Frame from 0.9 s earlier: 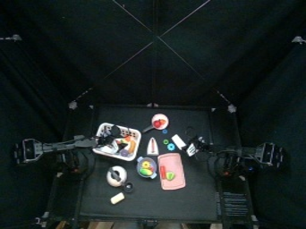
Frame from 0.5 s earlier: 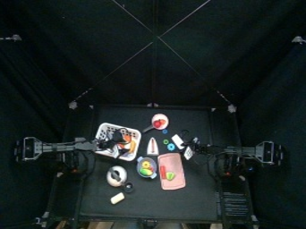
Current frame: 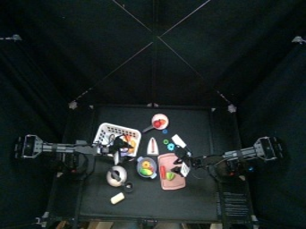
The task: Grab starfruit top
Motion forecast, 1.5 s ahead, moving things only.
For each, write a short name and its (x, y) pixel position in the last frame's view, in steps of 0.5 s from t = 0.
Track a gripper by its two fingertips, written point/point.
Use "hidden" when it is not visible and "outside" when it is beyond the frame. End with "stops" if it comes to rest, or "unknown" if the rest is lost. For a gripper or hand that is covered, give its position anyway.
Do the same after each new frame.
robot's right gripper: (171, 171)/(174, 163) (169, 173)/(176, 169) (167, 177)/(176, 174) (166, 178)/(174, 175)

